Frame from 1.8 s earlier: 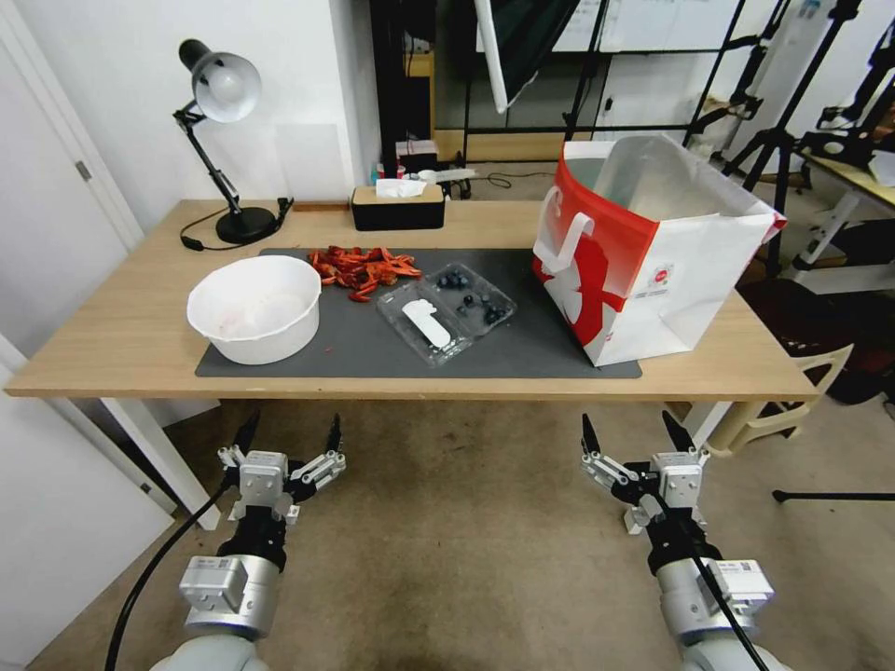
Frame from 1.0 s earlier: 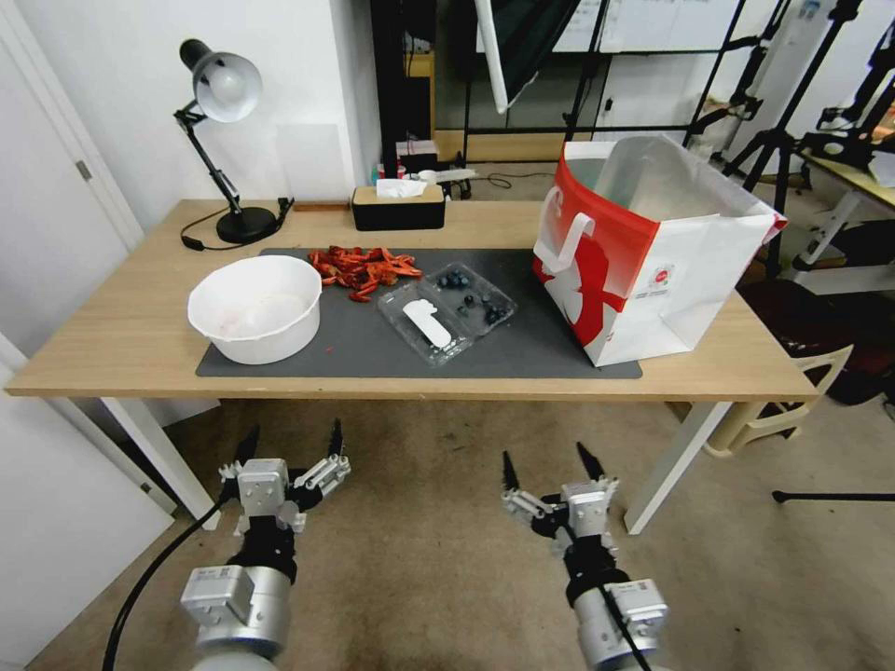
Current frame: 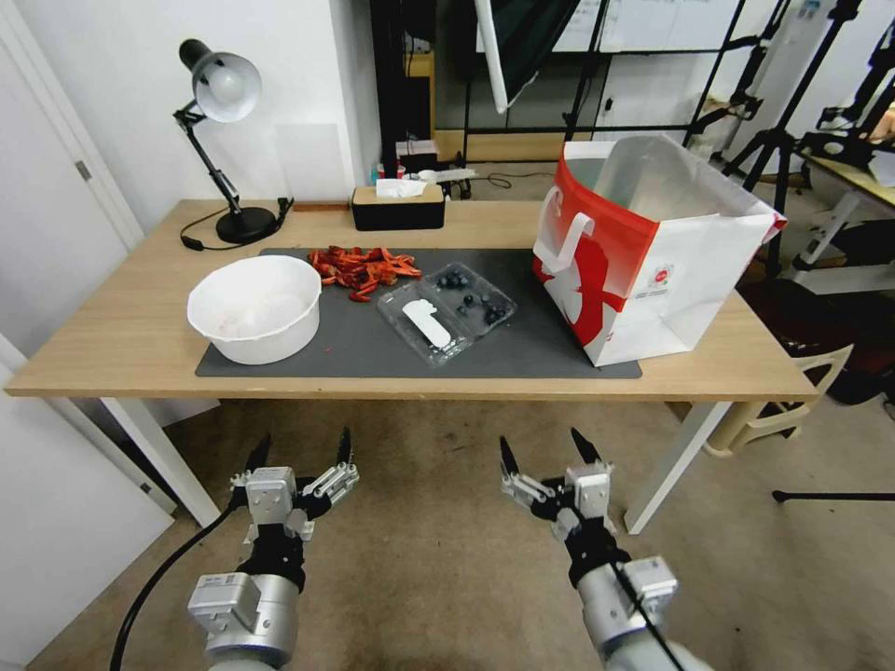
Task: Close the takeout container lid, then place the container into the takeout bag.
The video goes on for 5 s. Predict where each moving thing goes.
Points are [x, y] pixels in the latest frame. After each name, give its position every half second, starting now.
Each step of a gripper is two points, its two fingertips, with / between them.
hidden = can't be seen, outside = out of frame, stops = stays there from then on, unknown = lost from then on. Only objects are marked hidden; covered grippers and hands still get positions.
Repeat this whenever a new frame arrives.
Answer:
clear plastic clamshell container with blueberries: [446, 313] [446, 313] [446, 313] [446, 313] [446, 313] [445, 313] [442, 310] [434, 309] [423, 310] [418, 314] [416, 317]
robot's right gripper: [570, 431]/[502, 440] [536, 365]/[485, 361] [497, 341]/[454, 330] [475, 347]/[431, 333] [466, 342]/[422, 329] [461, 340]/[417, 328] [444, 330]/[400, 319] [429, 330]/[383, 320] [412, 340]/[364, 331] [410, 350]/[361, 342] [443, 337]/[390, 336]

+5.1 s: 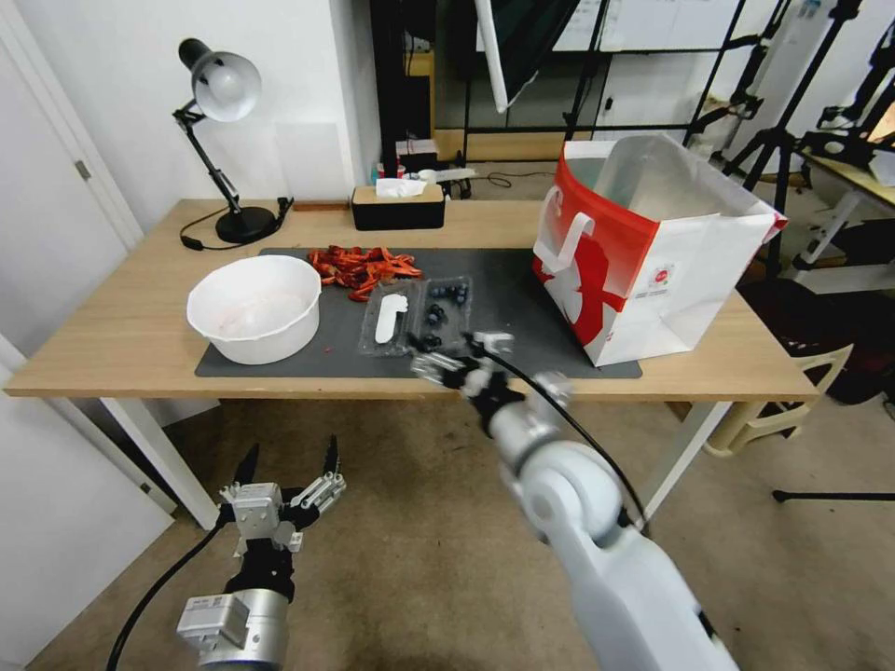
robot's left gripper: [260, 445]/[334, 436] [268, 443]/[341, 436] [299, 441]/[363, 428] [348, 399]/[380, 360] [388, 370]/[412, 329] [401, 361]/[426, 321] [402, 357]/[427, 318] [405, 355]/[430, 317] [406, 355]/[430, 318] [400, 348]/[425, 311] [405, 342]/[450, 327]
robot's right gripper: [472, 333]/[417, 336] [565, 363]/[498, 378] [577, 390]/[508, 403] [559, 393]/[494, 410] [557, 397]/[492, 414] [558, 403]/[493, 419] [559, 401]/[494, 417] [560, 402]/[495, 417] [560, 402]/[495, 417] [559, 404]/[495, 419] [560, 410]/[495, 425]

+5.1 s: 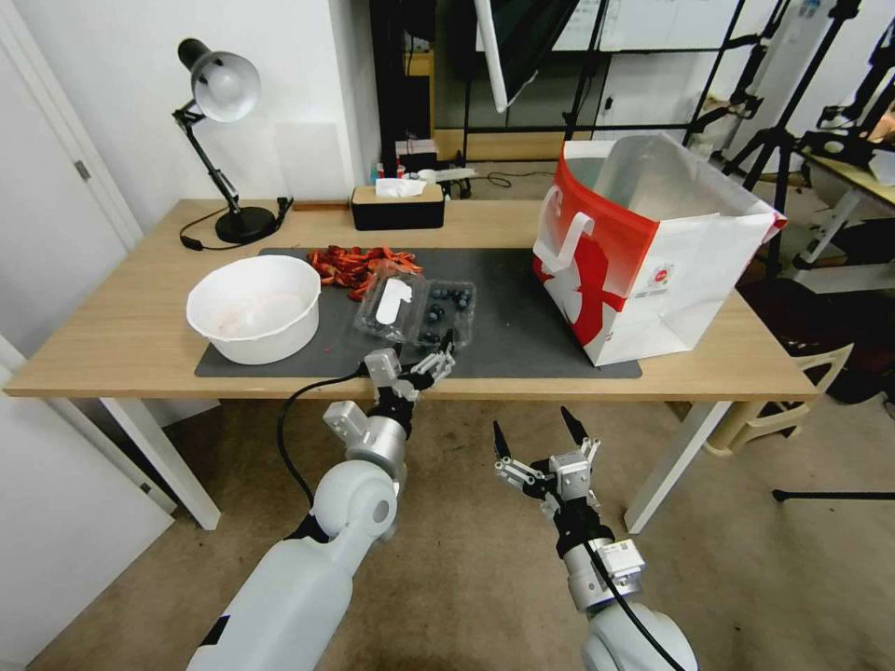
clear plastic clamshell container with blueberries: [417, 309] [416, 307] [415, 304] [414, 302] [426, 306] [438, 310] [446, 308] [450, 308] stops
robot's left gripper: [402, 341]/[450, 332] [394, 333]/[449, 340] [394, 328]/[449, 346] [392, 325]/[440, 359] [386, 310]/[429, 351] [405, 310]/[449, 341] [436, 308]/[479, 333] [455, 304]/[494, 302] [465, 315]/[498, 295] [469, 321]/[484, 313] [470, 325]/[470, 325]
robot's right gripper: [560, 410]/[495, 425] [559, 410]/[494, 425] [559, 409]/[494, 424] [558, 409]/[493, 424] [559, 410]/[493, 425] [560, 410]/[494, 426] [563, 411]/[497, 426] [564, 412]/[498, 427] [565, 410]/[498, 424] [572, 374]/[510, 376] [562, 334]/[522, 315]

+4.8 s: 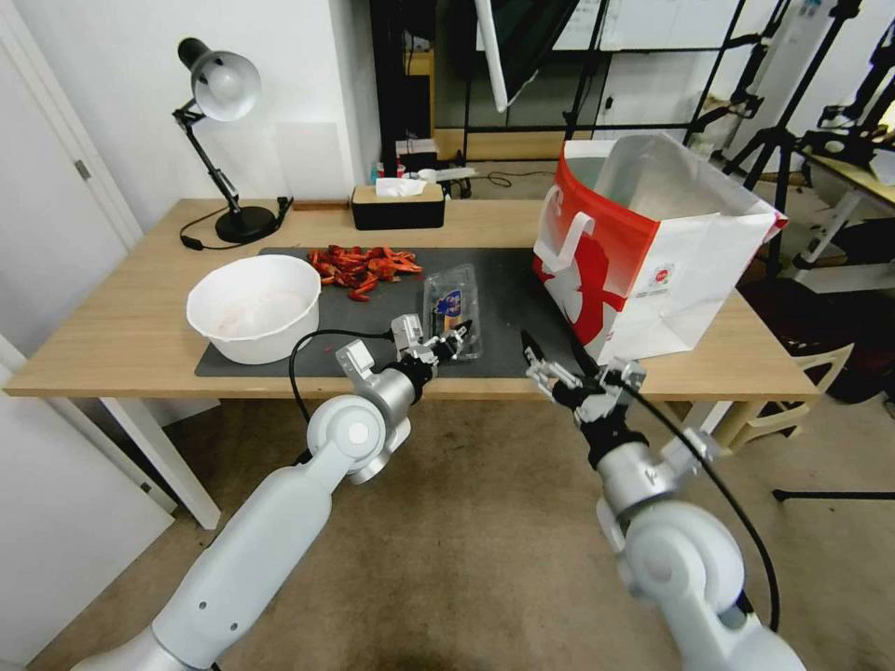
clear plastic clamshell container with blueberries: [452, 313] [452, 313] [452, 313] [452, 313] [452, 315] [450, 315] [457, 287] [463, 259] [484, 204] [606, 92] [682, 126]
robot's left gripper: [469, 324]/[472, 322] [469, 326]/[469, 326] [462, 327]/[463, 327] [461, 329]/[461, 328] [460, 332]/[461, 332] [459, 336]/[459, 335] [438, 331]/[438, 331] [399, 357]/[400, 357] [334, 380]/[366, 385] [279, 431]/[341, 428] [283, 440]/[345, 436]
robot's right gripper: [573, 347]/[524, 336] [539, 305]/[505, 280] [509, 305]/[470, 283] [489, 312]/[447, 293] [477, 322]/[436, 301] [466, 322]/[444, 310] [461, 317]/[461, 317] [469, 279]/[469, 279] [500, 194]/[500, 194] [604, 100]/[603, 100] [701, 116]/[701, 116]

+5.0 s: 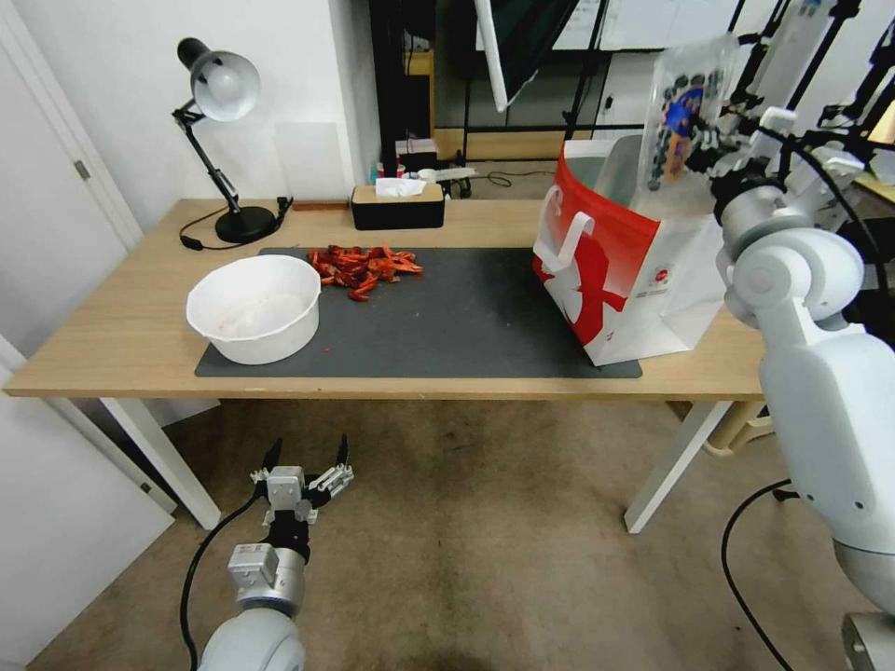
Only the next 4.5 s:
robot's left gripper: [283, 440]/[345, 436] [286, 435]/[348, 431] [284, 435]/[347, 431] [282, 432]/[345, 428] [295, 433]/[358, 432] [307, 431]/[368, 434] [297, 431]/[358, 433] stops
robot's right gripper: [701, 116]/[701, 116] [714, 164]/[679, 154] [707, 141]/[640, 133] [639, 218]/[569, 231] [640, 336]/[571, 343] [632, 396]/[566, 398] [625, 421]/[563, 420] stops

